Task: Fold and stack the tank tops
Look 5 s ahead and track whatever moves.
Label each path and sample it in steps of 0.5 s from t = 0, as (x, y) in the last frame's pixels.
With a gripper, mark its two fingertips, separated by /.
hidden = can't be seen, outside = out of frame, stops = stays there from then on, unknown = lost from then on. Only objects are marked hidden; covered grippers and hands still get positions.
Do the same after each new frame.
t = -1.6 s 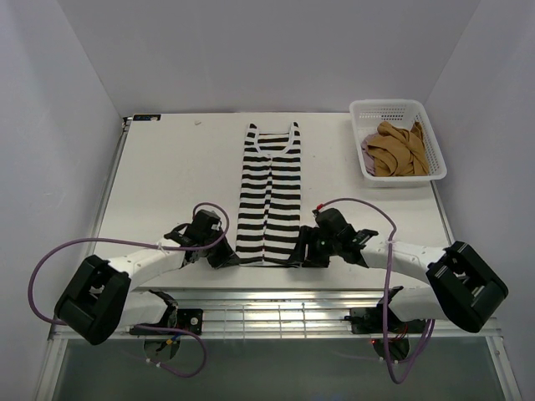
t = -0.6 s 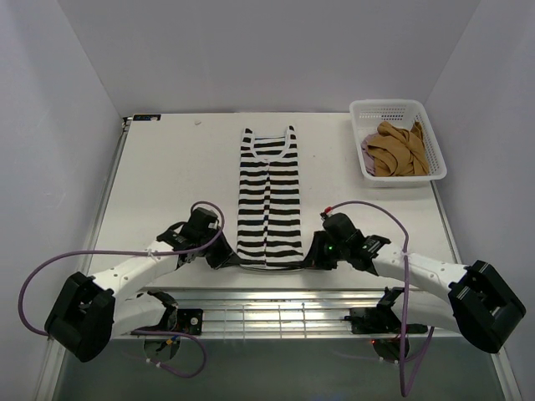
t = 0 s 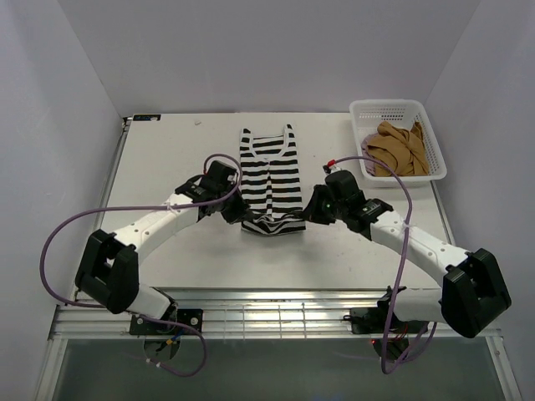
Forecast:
black-and-white striped tank top: (271, 184) (271, 178) (272, 174) (271, 174) (271, 173) (271, 173) (271, 173) (271, 173) (271, 173) (273, 177) (281, 201)
robot's left gripper: (253, 217)/(253, 217) (250, 189)/(250, 189) (248, 175)/(248, 175) (247, 174)/(247, 174) (246, 176)/(246, 176) (238, 171)/(258, 159) (233, 202)/(254, 190) (232, 216)/(253, 204) (240, 215)/(249, 209) (248, 213)/(248, 213) (249, 235)/(249, 235)
robot's right gripper: (302, 215)/(302, 215) (306, 185)/(306, 186) (300, 170)/(300, 170) (298, 167)/(298, 167) (295, 168)/(296, 168) (290, 162)/(303, 166) (293, 188)/(311, 191) (292, 203)/(310, 210) (297, 202)/(306, 207) (300, 207)/(301, 207) (311, 237)/(311, 237)

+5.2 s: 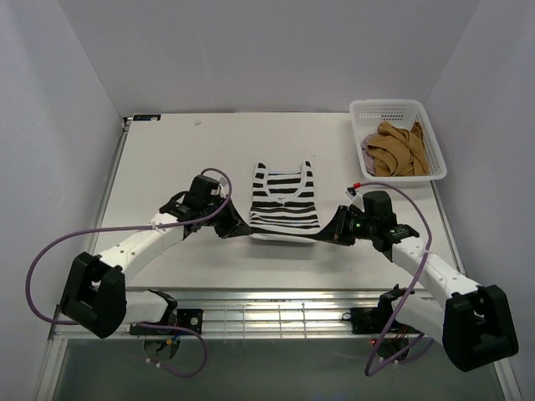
black-and-white striped tank top: (284, 206) (284, 197) (286, 195) (286, 193) (285, 188) (283, 185) (283, 184) stops
robot's left gripper: (251, 231)/(251, 231) (255, 207)/(255, 207) (256, 187)/(256, 187) (257, 173)/(257, 173) (255, 167)/(255, 167) (250, 168)/(255, 163) (244, 166)/(262, 153) (262, 162)/(279, 149) (260, 162)/(275, 149) (256, 157)/(272, 144) (243, 161)/(262, 151)
robot's right gripper: (316, 236)/(317, 236) (318, 214)/(318, 215) (318, 196)/(319, 197) (316, 181)/(316, 181) (311, 170)/(311, 170) (307, 164)/(312, 167) (301, 154)/(316, 161) (289, 156)/(302, 163) (286, 154)/(299, 162) (290, 146)/(304, 153) (303, 186)/(320, 188)

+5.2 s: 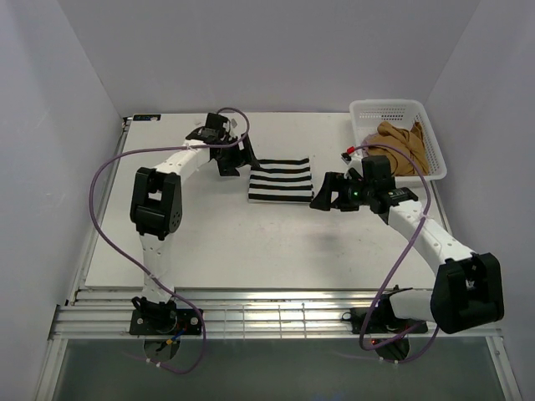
black-and-white striped tank top: (281, 181) (281, 181) (272, 179) (235, 171) (194, 160) (164, 151) (155, 148) stops
robot's left gripper: (240, 174)/(259, 167) (251, 184)/(257, 182) (254, 183)/(254, 183) (208, 170)/(208, 170) (166, 155)/(166, 155) (142, 152)/(142, 152) (120, 149)/(133, 151) (111, 122)/(137, 122) (164, 133)/(188, 123) (191, 192)/(212, 181) (189, 196)/(211, 184)
robot's right gripper: (311, 205)/(330, 205) (315, 208)/(335, 207) (317, 208)/(338, 206) (321, 206)/(343, 204) (323, 202)/(345, 200) (324, 201)/(347, 199) (323, 200)/(346, 197) (331, 166)/(357, 166) (383, 138)/(409, 141) (381, 153)/(405, 148) (393, 153)/(394, 153)

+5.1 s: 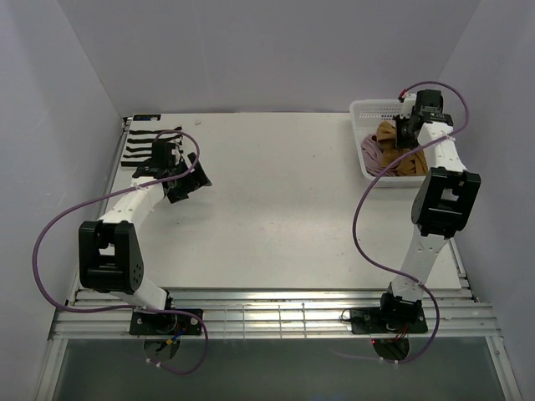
brown tank top: (402, 150) (393, 93) (285, 141) (268, 244) (268, 244) (268, 245) (269, 245) (269, 245) (269, 246) (269, 194) (271, 71)
robot's left gripper: (189, 195)/(210, 183) (189, 189)/(210, 175) (189, 191)/(208, 176) (192, 227)/(211, 210) (224, 265)/(244, 252) (242, 263)/(252, 257) (251, 260)/(251, 260) (250, 251)/(250, 251) (248, 251)/(248, 251) (240, 192)/(240, 192) (210, 57)/(210, 57)
robot's right gripper: (396, 147)/(397, 147) (411, 74)/(412, 74) (310, 118)/(312, 117) (315, 207)/(335, 203) (283, 220)/(303, 209) (265, 228)/(284, 214) (273, 223)/(274, 222) (273, 226)/(279, 217) (276, 222)/(277, 219) (293, 170)/(293, 169) (332, 51)/(332, 51)

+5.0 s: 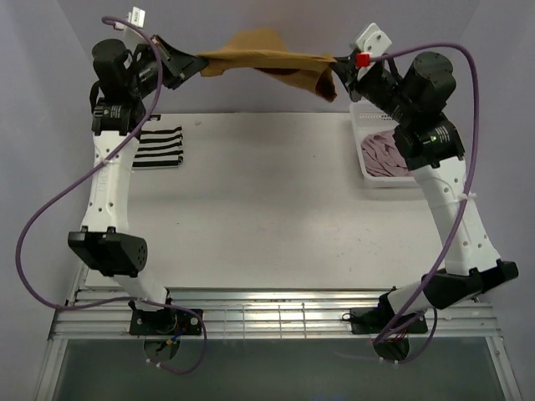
brown tank top: (271, 63) (279, 180) (278, 212) (278, 215) (279, 207) (272, 180) (272, 176) (273, 177) (269, 194) (265, 210) (263, 212)
robot's left gripper: (208, 60)/(208, 60) (216, 234)/(223, 228) (202, 218)/(219, 204) (237, 240)/(256, 227) (232, 226)/(250, 211) (226, 167)/(245, 160) (257, 190)/(278, 186) (280, 216)/(301, 212) (256, 241)/(278, 236) (233, 254)/(257, 250) (219, 271)/(243, 259)
robot's right gripper: (331, 59)/(332, 58) (297, 251)/(302, 239) (286, 235)/(304, 217) (296, 200)/(318, 195) (291, 181)/(310, 179) (291, 166)/(309, 163) (298, 153)/(318, 149) (301, 166)/(321, 164) (304, 198)/(324, 199) (303, 231)/(325, 233) (317, 241)/(340, 243)

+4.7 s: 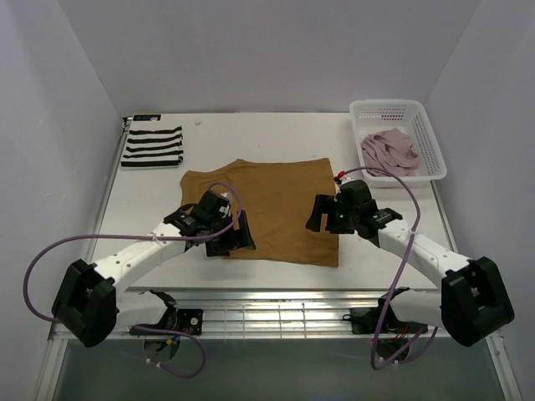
robot's left gripper: (230, 254)/(255, 248) (219, 270)/(242, 256) (221, 265)/(234, 255) (229, 260)/(230, 259) (229, 260)/(229, 260) (229, 261)/(229, 261) (228, 265)/(228, 265) (232, 250)/(232, 250) (230, 231)/(230, 231) (231, 222)/(231, 222) (230, 220)/(236, 216)
robot's right gripper: (307, 225)/(329, 227) (321, 250)/(344, 254) (323, 258)/(346, 262) (321, 259)/(345, 264) (327, 265)/(338, 267) (334, 265)/(334, 265) (336, 273)/(337, 273) (337, 254)/(337, 254) (341, 232)/(342, 232) (339, 225)/(340, 225) (340, 223)/(341, 223)

